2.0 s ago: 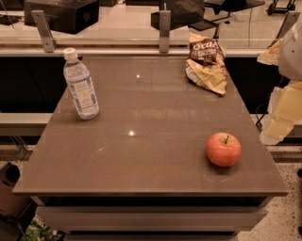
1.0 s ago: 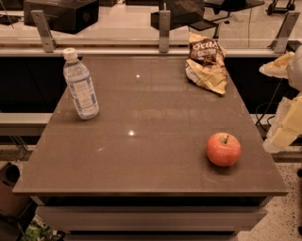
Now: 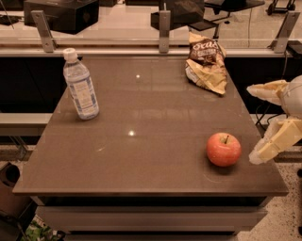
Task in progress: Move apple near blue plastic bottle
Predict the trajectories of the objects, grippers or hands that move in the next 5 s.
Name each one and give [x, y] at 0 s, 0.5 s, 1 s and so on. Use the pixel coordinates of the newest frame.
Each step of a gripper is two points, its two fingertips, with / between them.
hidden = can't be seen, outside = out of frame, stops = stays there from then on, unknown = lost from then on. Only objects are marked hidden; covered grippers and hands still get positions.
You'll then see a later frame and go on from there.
red apple: [224, 150] [224, 150] [224, 150] [224, 150] [223, 150] [222, 150] [220, 150] [219, 149] [219, 141] [214, 130] [205, 120]
robot gripper: [248, 89]/[252, 160] [242, 97]/[246, 166] [237, 106]/[239, 173] [230, 115]/[231, 175] [220, 123]/[219, 169] [212, 130]/[210, 164] [209, 132]/[208, 161] [208, 131]/[206, 160] [209, 124]/[206, 153] [204, 113]/[200, 140] [196, 103]/[190, 130]

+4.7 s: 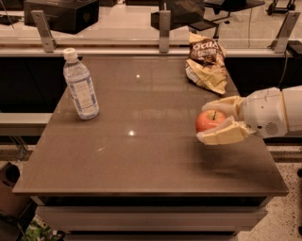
red apple: [212, 126] [201, 117] [190, 109] [174, 105] [159, 101] [146, 99] [137, 101] [129, 104] [125, 106] [122, 107] [119, 108]
robot gripper: [203, 109]/[198, 136] [193, 100]/[186, 127] [182, 92]/[175, 118] [168, 88]/[159, 114] [154, 84]/[143, 109] [141, 83]/[130, 107] [132, 86]/[122, 110] [123, 89]/[115, 112] [119, 91]/[112, 113] [116, 93]/[109, 115] [113, 94]/[107, 116]

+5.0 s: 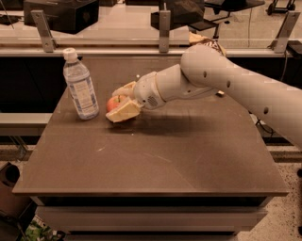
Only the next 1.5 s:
robot gripper: [113, 94]/[107, 116] [112, 94]/[105, 116] [113, 92]/[105, 121] [115, 90]/[106, 126]

